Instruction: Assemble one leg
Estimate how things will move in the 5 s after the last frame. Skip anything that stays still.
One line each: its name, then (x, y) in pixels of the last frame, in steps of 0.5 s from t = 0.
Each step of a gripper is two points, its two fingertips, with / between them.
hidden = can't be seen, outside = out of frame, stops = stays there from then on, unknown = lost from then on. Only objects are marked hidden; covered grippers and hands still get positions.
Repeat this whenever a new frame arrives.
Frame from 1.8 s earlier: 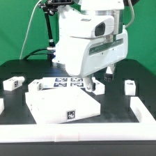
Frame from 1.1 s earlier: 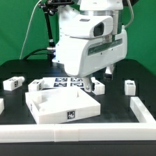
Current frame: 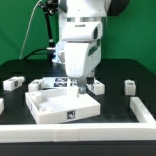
white square tabletop: (62, 104) (62, 104) (62, 104) (62, 104) (61, 105) (60, 105) (59, 105) (59, 105) (73, 106) (82, 107) (89, 109)
gripper: (84, 92)/(89, 85) (80, 92)/(76, 87) (82, 91)/(75, 87) (70, 90)/(63, 85) (59, 94)/(54, 88) (59, 98)/(55, 92) (57, 96)/(56, 95) (57, 96)/(56, 95) (69, 96)/(68, 96) (85, 98)/(84, 97) (87, 99)/(87, 98)

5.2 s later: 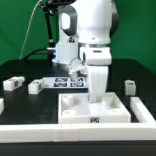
white square tabletop: (93, 110) (98, 111) (104, 113) (106, 113) (106, 113) stops
gripper: (90, 100)/(90, 99) (103, 101)/(103, 101) (104, 103)/(103, 102) (104, 103)/(104, 102) (104, 104)/(103, 101) (106, 107)/(102, 98) (107, 103)/(103, 95) (112, 91)/(109, 85) (109, 92)/(112, 86) (107, 92)/(123, 87) (114, 85)/(135, 83)

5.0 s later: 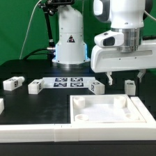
white table leg with tags: (130, 88) (130, 88) (130, 88) (130, 88) (130, 88) (130, 88) (129, 87) (128, 85) (128, 76) (129, 68) (129, 61)
gripper: (114, 85)/(135, 83) (116, 84)/(137, 82) (117, 81)/(137, 80) (115, 80)/(135, 81) (120, 84)/(139, 84) (119, 86)/(138, 86) (124, 86)/(133, 86) (124, 86)/(132, 86) (120, 68)/(129, 68) (123, 69)/(133, 69) (120, 58)/(130, 57)

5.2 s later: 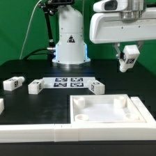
white table leg with tags: (129, 58) (128, 67) (127, 75) (128, 77) (132, 87) (137, 94) (138, 97) (138, 99) (137, 101) stops
gripper: (122, 58)/(132, 57) (123, 65)/(133, 64) (120, 75)/(130, 74) (121, 76)/(131, 75) (123, 86)/(134, 85) (129, 96)/(140, 94) (130, 97)/(141, 95) (129, 100)/(141, 98) (128, 102)/(140, 101) (123, 104)/(143, 102) (120, 105)/(146, 101)

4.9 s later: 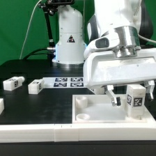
gripper: (120, 105)/(146, 101) (122, 96)/(148, 92) (115, 101)/(141, 97) (117, 98)/(143, 93) (120, 98)/(146, 92) (127, 97)/(138, 94) (126, 96)/(140, 96) (130, 95)/(142, 98) (127, 94)/(149, 98) (124, 97)/(154, 95) (126, 96)/(151, 90)

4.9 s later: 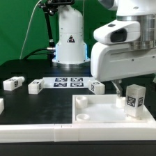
white square tabletop: (109, 114) (109, 112) (107, 109) (107, 109) (108, 110) (108, 112) (109, 112) (109, 112) (109, 112) (108, 112) (107, 112)
white table leg with tags: (135, 102) (136, 101) (133, 98) (133, 99) (131, 99) (132, 101) (133, 102) (133, 102) (133, 102) (132, 102) (129, 102)
gripper: (125, 96)/(151, 91) (133, 95)/(152, 91) (135, 95)/(146, 92) (131, 94)/(144, 93) (123, 92)/(136, 92) (122, 92)/(131, 93) (118, 92)/(135, 94) (118, 95)/(147, 94) (120, 101)/(148, 98) (122, 102)/(140, 98) (125, 101)/(137, 99)

